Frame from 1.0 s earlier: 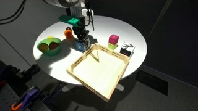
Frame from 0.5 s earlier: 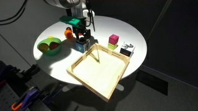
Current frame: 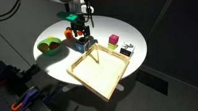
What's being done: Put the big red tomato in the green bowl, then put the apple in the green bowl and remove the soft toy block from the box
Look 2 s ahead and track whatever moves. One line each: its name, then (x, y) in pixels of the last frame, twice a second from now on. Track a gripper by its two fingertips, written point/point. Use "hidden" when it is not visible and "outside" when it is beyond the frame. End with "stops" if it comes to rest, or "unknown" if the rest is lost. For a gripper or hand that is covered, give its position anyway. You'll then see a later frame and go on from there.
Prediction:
gripper: (85, 41)/(77, 37) (83, 36)/(74, 32) (77, 31)/(68, 27) (67, 32)/(57, 27) (59, 31)/(49, 26)

